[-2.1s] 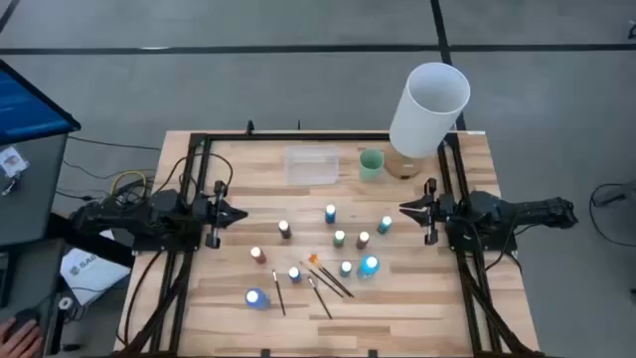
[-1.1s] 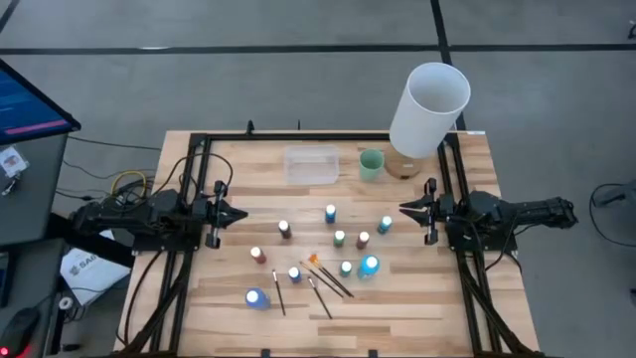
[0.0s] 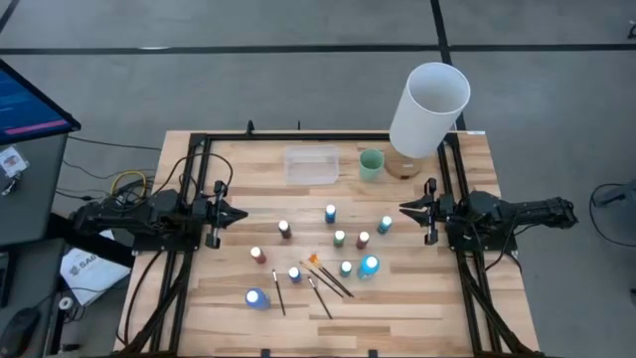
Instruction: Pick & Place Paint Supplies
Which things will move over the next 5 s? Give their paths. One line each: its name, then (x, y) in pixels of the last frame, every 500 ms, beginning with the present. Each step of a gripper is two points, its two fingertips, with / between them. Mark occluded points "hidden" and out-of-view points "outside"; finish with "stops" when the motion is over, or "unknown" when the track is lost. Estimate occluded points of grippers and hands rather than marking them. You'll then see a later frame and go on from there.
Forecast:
robot's left gripper: (247, 214)/(247, 214) (247, 214)/(247, 214) (247, 214)/(247, 214) (246, 213)/(246, 213) (225, 199)/(225, 199) (226, 191)/(226, 192) (284, 200)/(284, 210) (280, 198)/(282, 213) (283, 203)/(285, 219) (286, 209)/(287, 226) (282, 212)/(283, 228)

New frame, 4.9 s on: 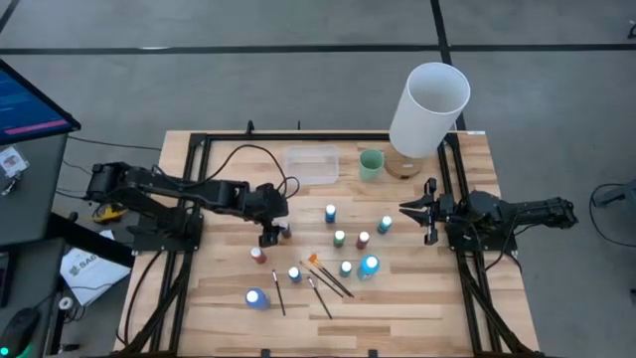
small dark brown paint bottle: (285, 230) (285, 230) (285, 230) (287, 225) (300, 213) (304, 165) (293, 148) (294, 155) stops
robot's left gripper: (283, 212)/(284, 228) (283, 215)/(283, 230) (283, 220)/(283, 226) (284, 216)/(284, 221) (296, 204)/(297, 208) (297, 157)/(298, 161) (290, 142)/(291, 146) (290, 147)/(292, 151) stops

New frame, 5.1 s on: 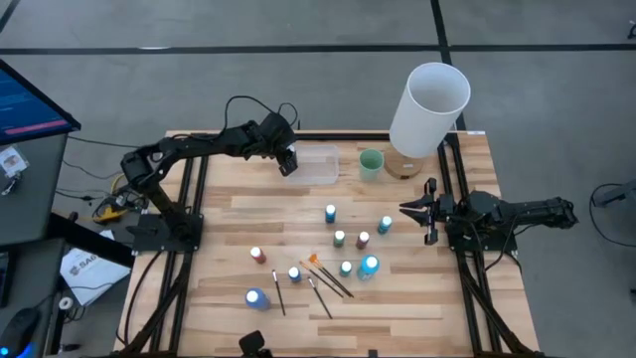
robot's left gripper: (289, 147)/(292, 152) (289, 147)/(292, 153) (288, 144)/(293, 154) (276, 149)/(282, 165) (261, 234)/(256, 254) (260, 276)/(250, 296) (261, 283)/(253, 302) (262, 281)/(253, 301) (261, 274)/(253, 294) (264, 282)/(256, 301) (264, 283)/(256, 302)

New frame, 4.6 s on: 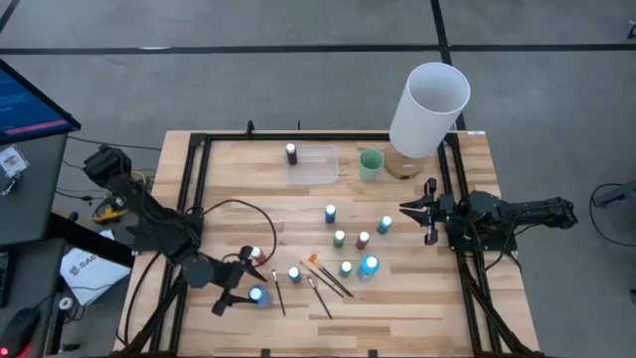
large blue paint bottle: (260, 296) (260, 296) (261, 295) (263, 292) (268, 261) (273, 196) (286, 162) (293, 159) stops
robot's left gripper: (265, 283)/(257, 302) (264, 285)/(256, 302) (264, 284)/(258, 299) (263, 288)/(261, 294) (264, 262)/(262, 269) (262, 183)/(265, 190) (277, 144)/(280, 150) (293, 150)/(297, 155) stops

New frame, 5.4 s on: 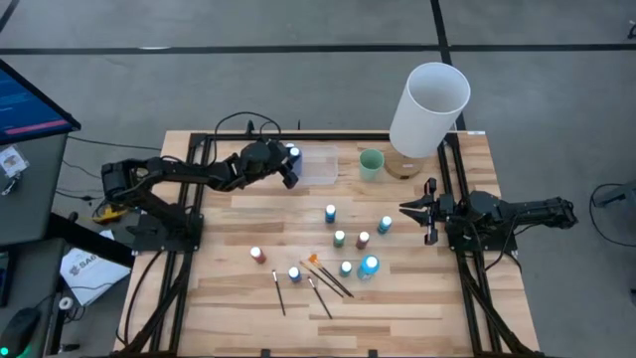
small red paint bottle: (258, 256) (258, 256) (258, 256) (258, 256) (258, 256) (258, 256) (258, 256) (258, 256) (265, 235) (272, 215) (274, 184)
robot's left gripper: (294, 148)/(299, 155) (292, 146)/(300, 155) (286, 141)/(297, 152) (271, 145)/(280, 160) (265, 225)/(259, 244) (262, 247)/(257, 265) (262, 246)/(257, 264) (260, 246)/(257, 263) (260, 248)/(259, 255) (267, 223)/(268, 229) (266, 175)/(270, 180)

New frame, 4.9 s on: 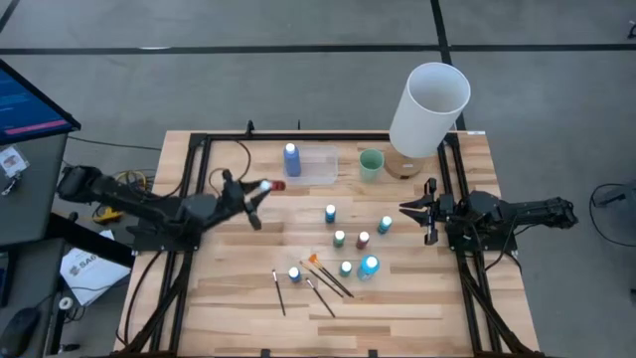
small red paint bottle: (273, 186) (277, 174) (280, 172) (282, 169) (284, 169) (285, 169) (286, 168) (290, 170) (290, 172) stops
robot's left gripper: (267, 181)/(270, 186) (272, 170)/(276, 174) (276, 169)/(280, 172) (277, 163)/(281, 166) (281, 162)/(285, 165) (276, 162)/(281, 164) (280, 160)/(285, 162) (289, 166)/(293, 168) (289, 167)/(294, 170) stops

